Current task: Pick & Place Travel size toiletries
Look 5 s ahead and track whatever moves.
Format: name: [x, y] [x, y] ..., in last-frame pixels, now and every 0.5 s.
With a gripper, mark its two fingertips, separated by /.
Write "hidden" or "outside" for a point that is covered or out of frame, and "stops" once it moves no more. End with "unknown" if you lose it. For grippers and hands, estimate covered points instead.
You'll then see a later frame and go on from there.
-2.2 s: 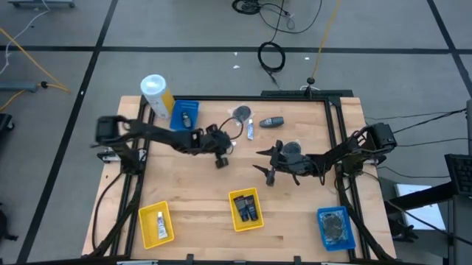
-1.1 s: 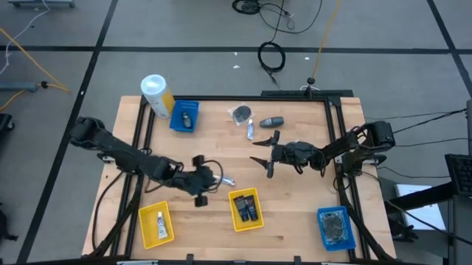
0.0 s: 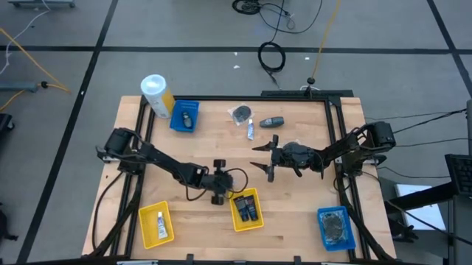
white and blue toothpaste tube: [223, 181] [212, 180] hidden hidden hidden hidden hidden hidden hidden hidden [167, 202]
yellow plastic basket: [156, 225] [156, 225] [156, 225] [145, 228] [144, 227] [144, 227] [144, 227] [147, 226] [160, 213] [167, 204] [167, 204]
white toothpaste tube: [162, 225] [162, 225] [162, 225] [151, 230] [149, 229] [148, 229] [149, 229] hidden hidden hidden [173, 206]
robot's left gripper: [227, 180]/[226, 185] [210, 181]/[210, 181] [176, 209]/[176, 210] [158, 225]/[159, 226] [146, 220]/[147, 221] [144, 211]/[145, 211] [136, 213]/[144, 215] [159, 212]/[162, 213] [174, 196]/[175, 197] [174, 194]/[175, 194] [208, 169]/[209, 170]
robot's right gripper: [250, 161]/[252, 149] [250, 161]/[252, 149] [250, 160]/[252, 148] [249, 158]/[251, 145] [248, 158]/[250, 145] [248, 158]/[250, 146] [248, 158]/[250, 146] [248, 158]/[250, 146] [248, 158]/[250, 146] [248, 159]/[250, 146] [261, 148]/[265, 137]

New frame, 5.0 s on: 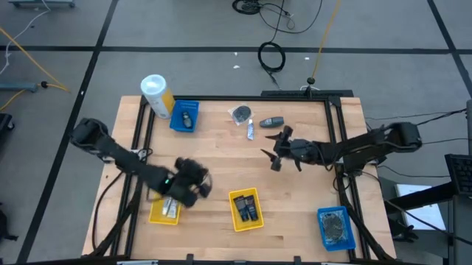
dark round item in clear wrapper: [241, 113] [241, 113] [241, 113] [241, 113] [242, 113] [240, 114] [233, 117] [234, 116] [234, 115] [234, 117] [233, 121]
robot's left gripper: [208, 169]/[209, 170] [232, 127]/[232, 128] [234, 113]/[240, 119] [233, 116]/[239, 122] [231, 117]/[235, 124] [230, 118]/[230, 118] [225, 141]/[225, 141] [231, 130]/[232, 133] [225, 122]/[230, 129] [228, 129]/[228, 129] [228, 151]/[228, 151]
robot's right gripper: [261, 148]/[265, 137] [268, 157]/[271, 147] [267, 180]/[268, 168] [269, 184]/[270, 172] [269, 184]/[270, 172] [269, 184]/[270, 172] [269, 184]/[270, 172] [269, 184]/[270, 172] [268, 182]/[269, 170] stops

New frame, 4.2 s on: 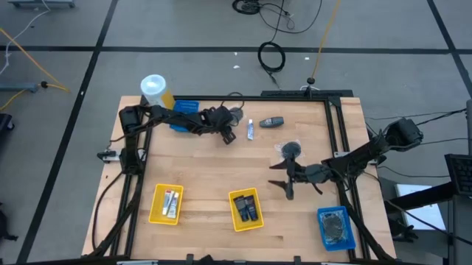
dark round item in clear wrapper: [235, 115] [233, 119] [232, 122] [232, 125] [235, 126] [236, 141] [246, 169] [243, 176] stops
robot's left gripper: [226, 124]/[230, 128] [225, 135]/[225, 135] [230, 144]/[230, 144] [224, 123]/[231, 132] [224, 132]/[229, 138] [225, 144]/[225, 145] [243, 171]/[243, 171] [249, 178]/[249, 178] [220, 163]/[221, 164] [235, 174]/[235, 174] [237, 174]/[237, 175]
robot's right gripper: [268, 180]/[269, 168] [267, 178]/[269, 166] [267, 178]/[269, 166] [267, 178]/[268, 166] [267, 177]/[269, 165] [267, 178]/[269, 166] [267, 187]/[266, 174] [259, 182]/[259, 173] [259, 184]/[258, 174] [252, 183]/[249, 172] [256, 180]/[252, 169]

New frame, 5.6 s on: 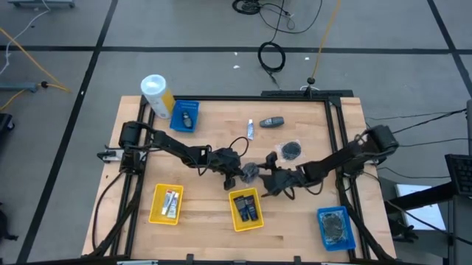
dark round item in clear wrapper: [249, 172] [250, 174] [249, 176] [249, 173] [268, 194] hidden hidden hidden hidden hidden [334, 225]
robot's left gripper: [239, 176]/[239, 177] [241, 177]/[241, 178] [244, 179]/[244, 180] [242, 166]/[243, 170] [234, 156]/[235, 161] [236, 158]/[237, 163] [246, 151]/[246, 157] [247, 149]/[248, 155] [245, 151]/[245, 157] [245, 152]/[246, 157] [243, 159]/[243, 164]
robot's right gripper: [257, 173]/[256, 165] [260, 176]/[257, 164] [254, 174]/[252, 166] [254, 172]/[253, 171] [271, 192]/[272, 191] [325, 239]/[326, 238] [353, 229]/[355, 229] [343, 229]/[345, 228] [331, 236]/[341, 232] [287, 199]/[292, 193] [267, 160]/[273, 151]

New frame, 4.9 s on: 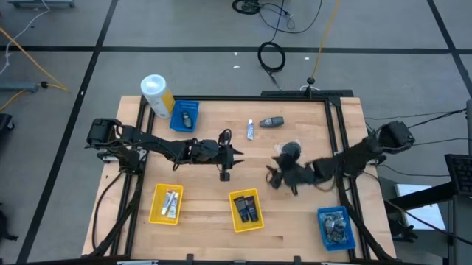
small dark grey bottle: [271, 122] [271, 122] [271, 122] [271, 122] [271, 124] [268, 128] [265, 142] [260, 161] [259, 164] stops
robot's left gripper: [245, 154]/[245, 160] [235, 167]/[235, 173] [236, 158]/[237, 163] [237, 157]/[238, 162] [240, 154]/[242, 159] [240, 146]/[241, 152] [237, 143]/[240, 158] [256, 150]/[254, 169] [260, 158]/[255, 176] [263, 158]/[259, 177] [262, 162]/[259, 176]
robot's right gripper: [266, 166]/[271, 158] [266, 137]/[271, 123] [273, 128]/[276, 115] [274, 126]/[277, 115] [275, 131]/[276, 121] [271, 134]/[273, 126] [267, 150]/[266, 142] [263, 170]/[259, 160] stops

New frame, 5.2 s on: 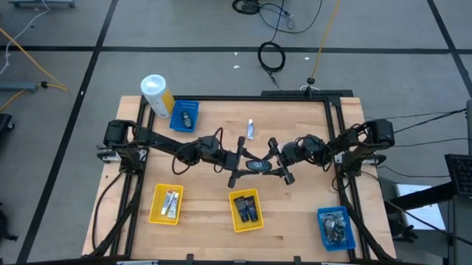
small dark grey bottle: [259, 166] [258, 166] [243, 150] hidden hidden [183, 116] stops
robot's left gripper: [262, 163]/[260, 174] [262, 164]/[259, 174] [251, 147]/[251, 156] [197, 123]/[201, 131] [185, 108]/[190, 113] [183, 111]/[189, 115] [180, 112]/[188, 117] [180, 110]/[190, 116] [183, 107]/[189, 111] [193, 114]/[193, 114] [230, 139]/[230, 140]
robot's right gripper: [262, 172]/[258, 163] [261, 173]/[256, 160] [260, 167]/[258, 155] [259, 166]/[258, 154] [258, 165]/[257, 153] [258, 165]/[257, 153] [258, 165]/[257, 153] [258, 165]/[257, 153] [258, 165]/[257, 153] [258, 164]/[257, 152] [257, 158]/[257, 147]

